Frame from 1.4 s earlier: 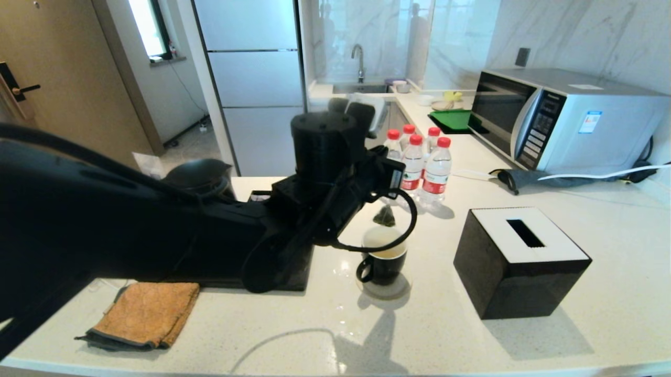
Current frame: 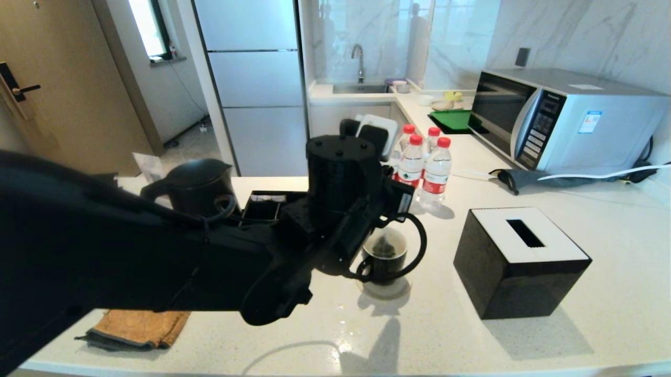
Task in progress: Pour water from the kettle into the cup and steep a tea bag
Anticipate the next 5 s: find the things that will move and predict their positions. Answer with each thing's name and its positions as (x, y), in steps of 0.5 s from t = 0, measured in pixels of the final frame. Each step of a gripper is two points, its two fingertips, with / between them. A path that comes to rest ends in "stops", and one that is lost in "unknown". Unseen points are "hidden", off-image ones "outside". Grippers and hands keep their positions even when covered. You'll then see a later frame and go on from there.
robot's left gripper: (387, 168)/(389, 169) (381, 187)/(382, 188) (382, 201)/(383, 201) (382, 200)/(384, 200) (381, 177)/(382, 178) (380, 178)/(381, 179) (383, 197)/(384, 197) (384, 195)/(385, 196) (386, 168)/(387, 169) (384, 161)/(385, 161) (382, 184)/(383, 185)

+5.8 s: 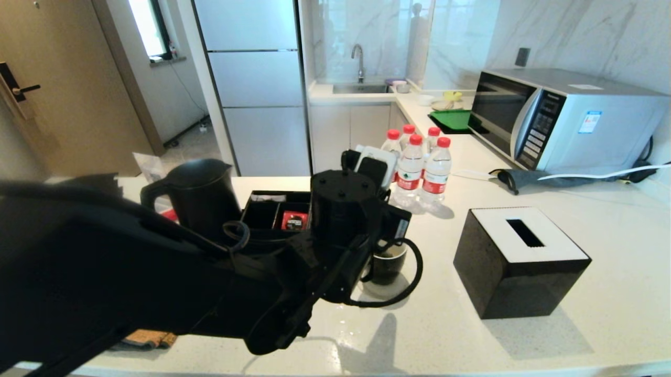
tea bag: (382, 251) (388, 240) (395, 240) (406, 246) (403, 238) (400, 230) (397, 224) hidden hidden hidden hidden
robot's left gripper: (385, 191)/(386, 191) (397, 162)/(398, 162) (405, 158)/(407, 159) (413, 165)/(415, 166) (413, 167)/(415, 168) (403, 164)/(405, 164) (417, 130)/(418, 130) (446, 94)/(448, 94) (485, 90)/(488, 90) (502, 106)/(504, 107) (523, 114)/(525, 114)

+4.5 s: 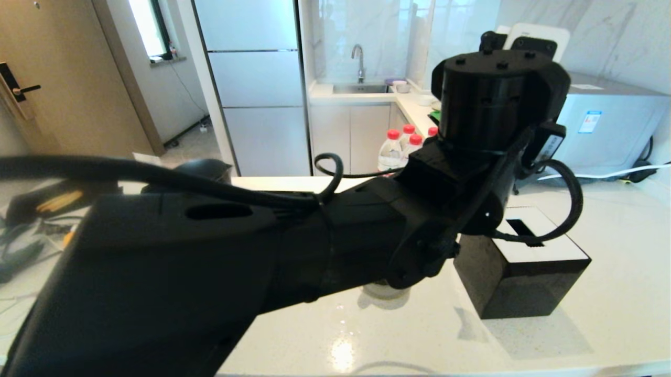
robot's left gripper: (504, 106)/(506, 107) (525, 114)/(527, 114) (550, 127)/(552, 128) (563, 146)/(566, 146) (561, 160)/(563, 161) (556, 161)/(558, 161) (540, 152)/(542, 153) (517, 151)/(563, 166) (499, 135)/(566, 154) (483, 93)/(538, 102) (460, 2)/(462, 2)

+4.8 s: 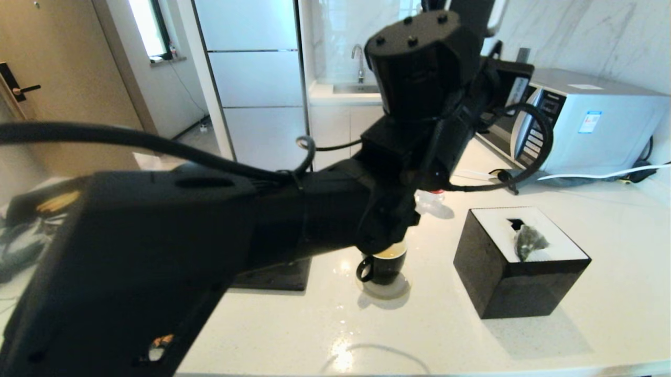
robot's left gripper: (476, 45)/(491, 46) outside outside (149, 157)/(150, 157) (55, 339)/(57, 339) outside outside stops

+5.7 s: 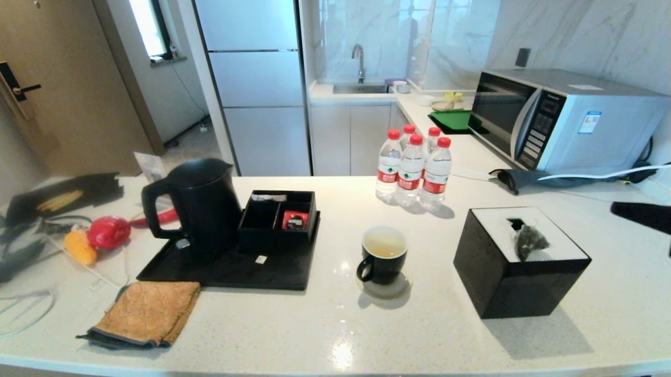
robot's right gripper: (609, 210)/(610, 209) (549, 230)/(550, 230) (551, 263)/(552, 263) (548, 267)/(549, 267) (540, 268)/(541, 268) (534, 263)/(535, 263) (532, 258)/(533, 258) (531, 252)/(532, 252) (531, 247)/(532, 247) (531, 239)/(533, 240) (545, 238)/(546, 238)

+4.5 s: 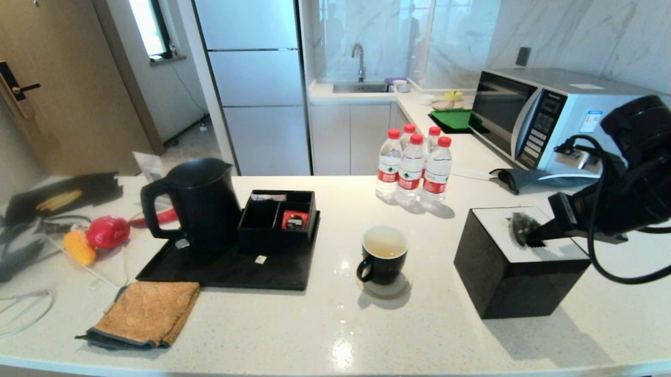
robot's right gripper: (532, 239)/(533, 239) (546, 237)/(547, 237) (538, 225)/(539, 225) (535, 223)/(537, 223) (530, 232)/(531, 232) (530, 237)/(531, 237) (531, 221)/(532, 221) (511, 224)/(512, 224) (514, 221)/(515, 221) (517, 222)/(518, 222) (528, 223)/(530, 223)

